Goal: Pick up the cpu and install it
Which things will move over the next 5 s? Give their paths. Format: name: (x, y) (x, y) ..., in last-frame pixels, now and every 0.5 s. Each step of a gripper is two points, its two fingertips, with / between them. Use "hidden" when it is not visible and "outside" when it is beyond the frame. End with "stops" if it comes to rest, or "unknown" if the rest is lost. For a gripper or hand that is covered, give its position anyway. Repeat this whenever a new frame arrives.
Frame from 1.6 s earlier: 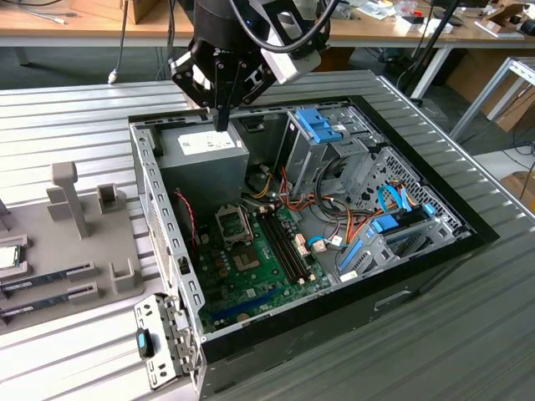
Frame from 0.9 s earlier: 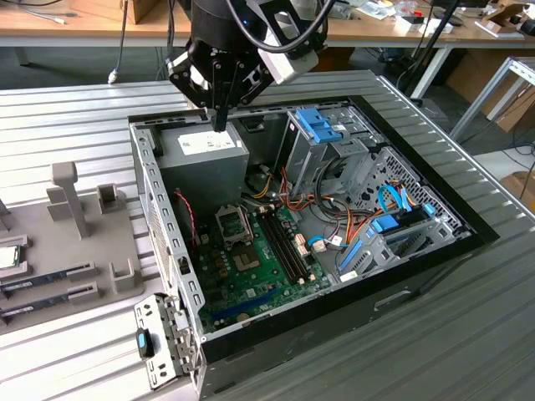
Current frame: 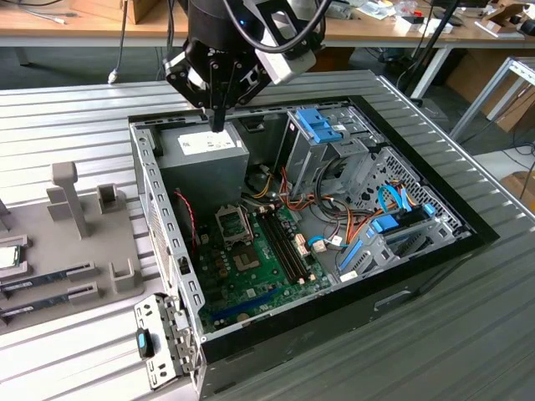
gripper: (217, 129)/(217, 129) (216, 129)/(215, 129) (215, 129)/(214, 129) (214, 129)/(213, 129) (212, 129)/(212, 129) (210, 130)/(209, 130) (208, 130)/(208, 130) (207, 130)/(206, 130) (205, 130)/(205, 130) stops

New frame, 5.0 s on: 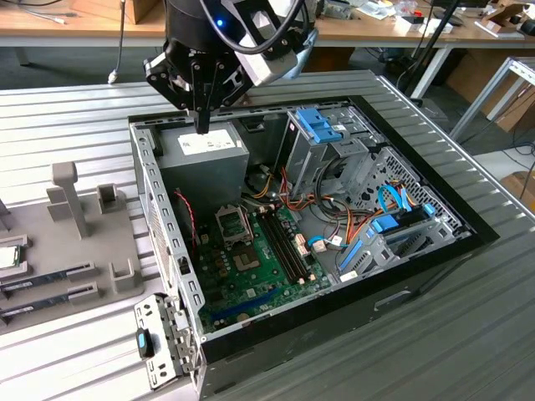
gripper: (202, 130)/(202, 131) (201, 131)/(201, 131) (200, 131)/(199, 131) (198, 131)/(198, 131) (196, 131)/(196, 131) (194, 131)/(194, 132) (192, 132)/(191, 132) (190, 132)/(190, 132) (189, 132)/(188, 132) stops

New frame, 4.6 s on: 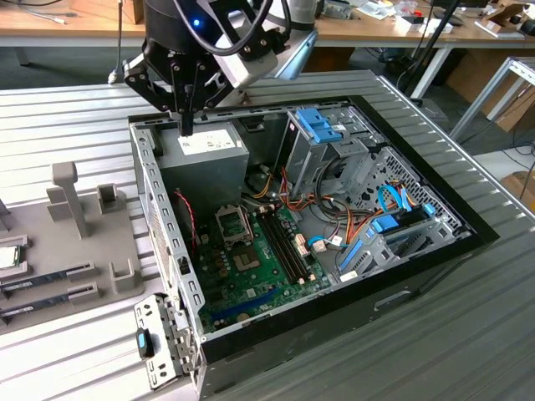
gripper: (187, 132)/(186, 132) (185, 133)/(185, 133) (184, 133)/(183, 133) (182, 133)/(181, 133) (180, 133)/(180, 133) (178, 134)/(178, 134) (177, 134)/(176, 134) (175, 134)/(175, 134) (174, 134)/(173, 134) stops

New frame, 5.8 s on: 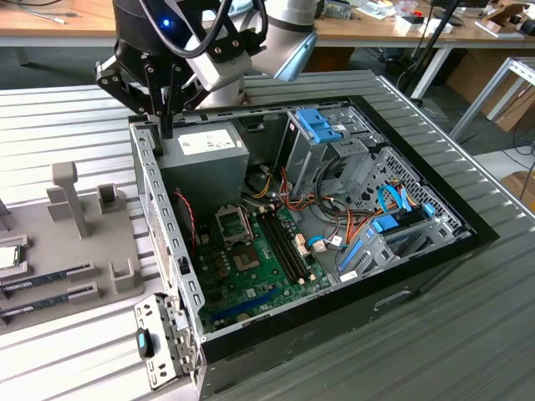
gripper: (167, 135)/(166, 135) (165, 135)/(164, 135) (163, 136)/(162, 136) (161, 136)/(160, 136) (159, 136)/(159, 136) (157, 137)/(156, 137) (154, 137)/(153, 137) (151, 137)/(151, 137) (149, 138)/(149, 138) (148, 138)/(147, 138) (145, 138)/(144, 138)

